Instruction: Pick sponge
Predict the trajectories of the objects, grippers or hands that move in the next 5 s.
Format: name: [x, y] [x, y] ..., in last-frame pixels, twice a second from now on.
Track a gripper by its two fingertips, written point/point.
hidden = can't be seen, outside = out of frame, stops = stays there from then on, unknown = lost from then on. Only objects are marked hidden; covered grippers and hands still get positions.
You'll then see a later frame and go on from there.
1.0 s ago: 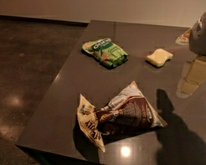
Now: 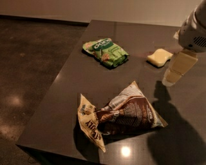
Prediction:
yellow sponge: [159, 58] [159, 58] [159, 58] [159, 58] [159, 58] [159, 58] [159, 58] [158, 58] [158, 57] [158, 52] [158, 46]
robot gripper: [167, 84]/[169, 71] [155, 74]/[164, 61] [149, 65]/[163, 55] [146, 64]/[164, 54] [144, 65]/[164, 56] [146, 64]/[164, 56] [148, 64]/[163, 56] [150, 63]/[160, 56] [153, 63]/[158, 55] [155, 57]/[158, 51] [157, 52]/[159, 46]

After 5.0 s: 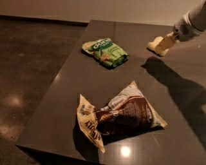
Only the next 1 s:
yellow sponge: [158, 46] [161, 42] [157, 42]
robot gripper: [157, 52]/[159, 46] [160, 44]/[161, 40] [156, 44]/[158, 40]

